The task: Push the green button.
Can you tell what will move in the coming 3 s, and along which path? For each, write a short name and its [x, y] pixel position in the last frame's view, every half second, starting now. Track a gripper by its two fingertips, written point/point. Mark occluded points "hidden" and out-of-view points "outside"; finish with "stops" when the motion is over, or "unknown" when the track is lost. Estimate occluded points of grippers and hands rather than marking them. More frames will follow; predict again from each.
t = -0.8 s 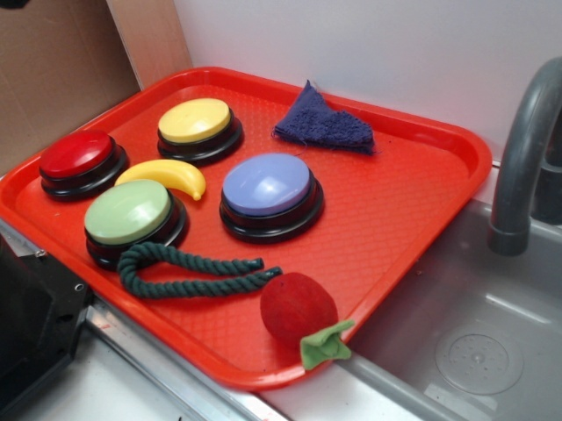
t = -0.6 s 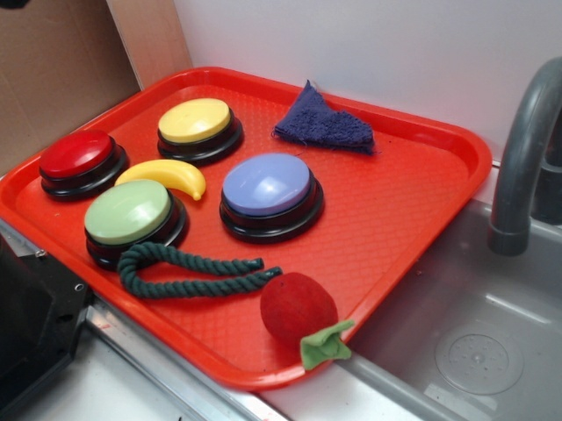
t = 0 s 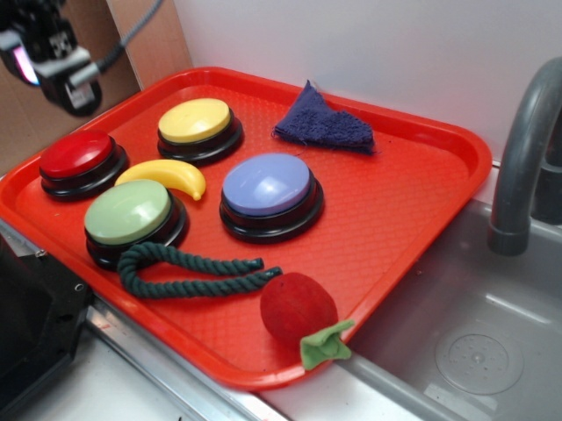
robot's right gripper: [45, 96]/[84, 119] [99, 168]/[134, 199] [120, 193]/[152, 227] [103, 168]/[136, 203] [82, 128]/[121, 160] [78, 110]/[120, 139] [68, 86]/[110, 111]

